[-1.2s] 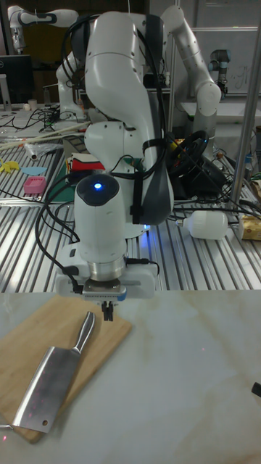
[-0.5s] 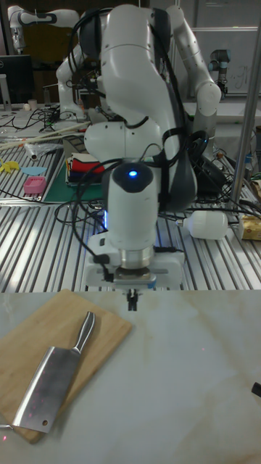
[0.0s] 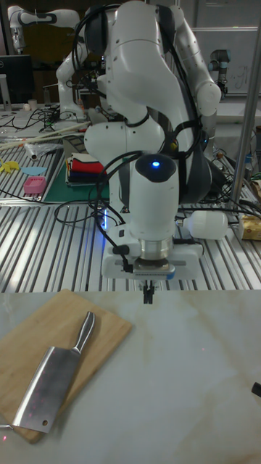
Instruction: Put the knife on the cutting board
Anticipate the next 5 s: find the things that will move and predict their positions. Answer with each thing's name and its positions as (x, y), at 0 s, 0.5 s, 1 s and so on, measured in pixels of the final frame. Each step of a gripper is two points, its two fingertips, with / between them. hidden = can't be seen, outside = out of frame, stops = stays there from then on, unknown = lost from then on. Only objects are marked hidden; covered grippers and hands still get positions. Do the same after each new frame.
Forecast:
black two-finger robot gripper: (146, 303)/(150, 303) (143, 301)/(148, 301) (140, 299)/(145, 299) (137, 293)/(142, 293) (138, 290)/(143, 291) (139, 290)/(144, 290) (139, 290)/(144, 290) (140, 289)/(145, 289) (144, 273)/(149, 273) (144, 258)/(150, 258) (143, 255)/(148, 255)

